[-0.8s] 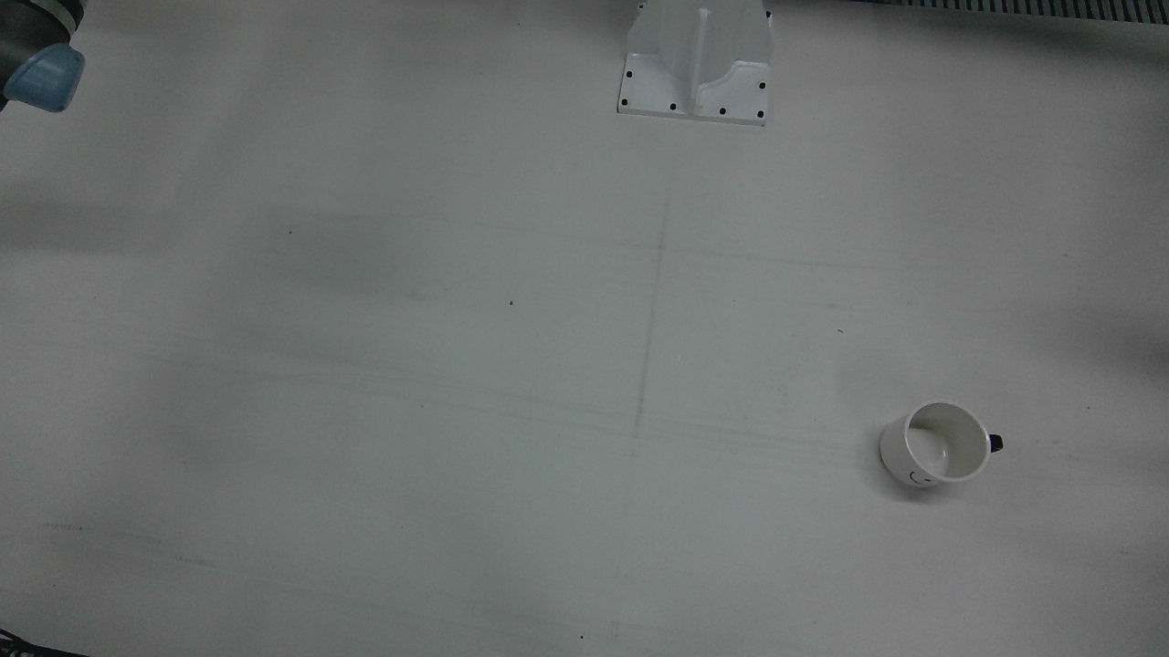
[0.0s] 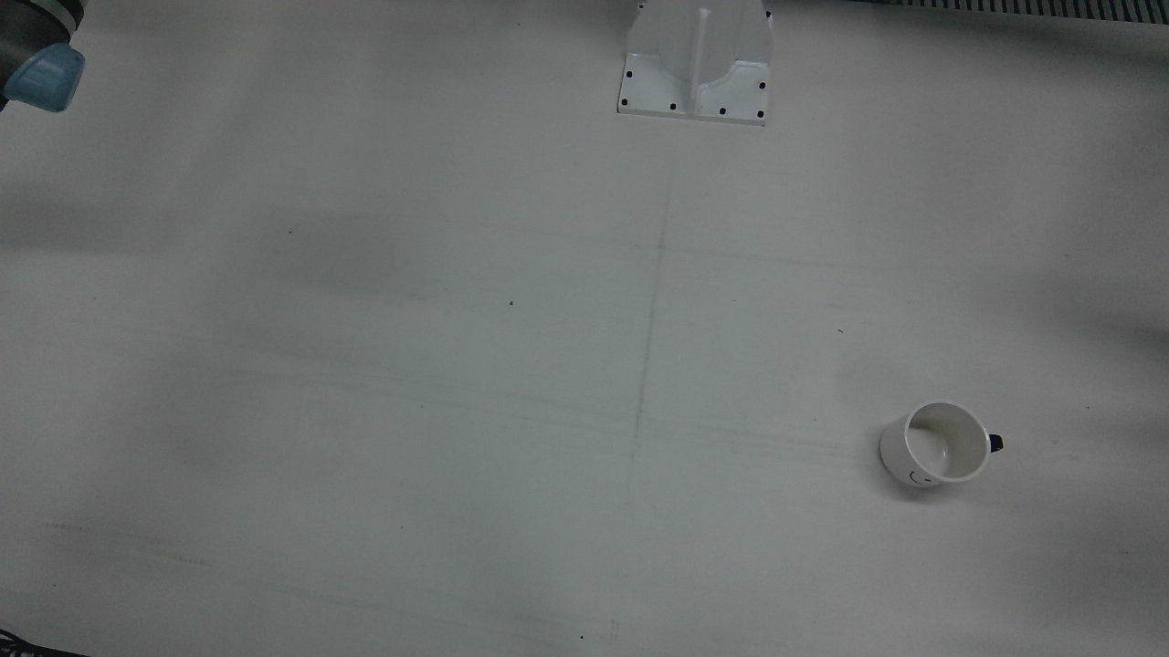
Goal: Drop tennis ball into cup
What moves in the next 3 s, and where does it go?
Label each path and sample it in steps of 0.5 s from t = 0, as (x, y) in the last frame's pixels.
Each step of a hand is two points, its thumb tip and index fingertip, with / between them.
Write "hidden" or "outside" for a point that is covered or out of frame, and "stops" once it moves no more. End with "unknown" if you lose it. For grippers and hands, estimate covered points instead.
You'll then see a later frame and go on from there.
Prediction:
yellow tennis ball: hidden (1078, 374) (1047, 391) (985, 425) (938, 451) stops
robot hand: outside (1063, 265)/(985, 443) (1048, 273)/(968, 453) (1017, 290)/(935, 473) (994, 303)/(910, 487) outside outside

